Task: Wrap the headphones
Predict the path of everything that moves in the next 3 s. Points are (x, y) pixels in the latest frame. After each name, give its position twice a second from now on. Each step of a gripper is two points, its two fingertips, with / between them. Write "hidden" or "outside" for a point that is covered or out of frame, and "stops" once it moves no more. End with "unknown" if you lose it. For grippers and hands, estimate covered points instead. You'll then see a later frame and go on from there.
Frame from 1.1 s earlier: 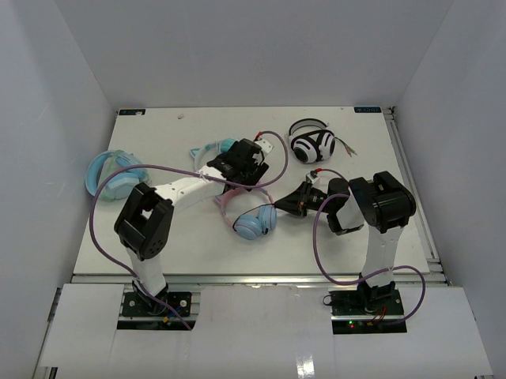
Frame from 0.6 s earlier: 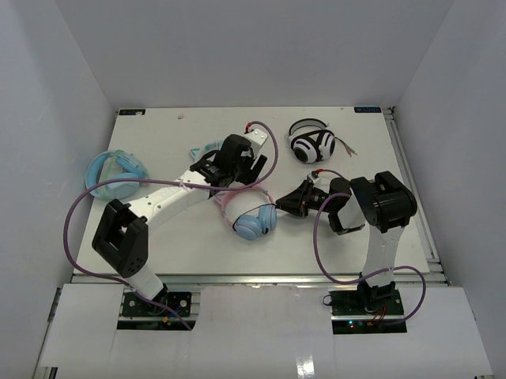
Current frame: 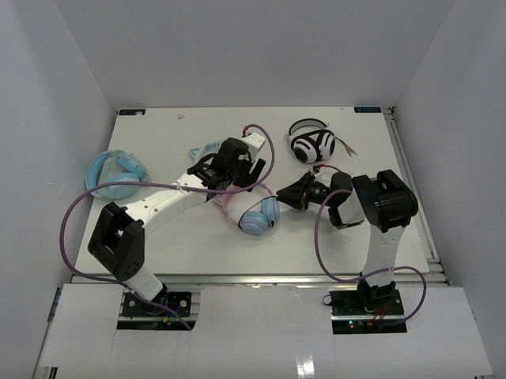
robot's left gripper: (232, 166)/(253, 178) (233, 166)/(253, 178) (234, 167)/(254, 178) (233, 167)/(254, 177) (236, 159)/(260, 169) (223, 184)/(245, 191) (220, 200)/(240, 207)
robot's right gripper: (277, 192)/(277, 197) (276, 192)/(276, 198) (275, 192)/(275, 201) (276, 188)/(275, 196) (273, 175)/(276, 178) (280, 200)/(301, 195) (294, 208)/(317, 203)

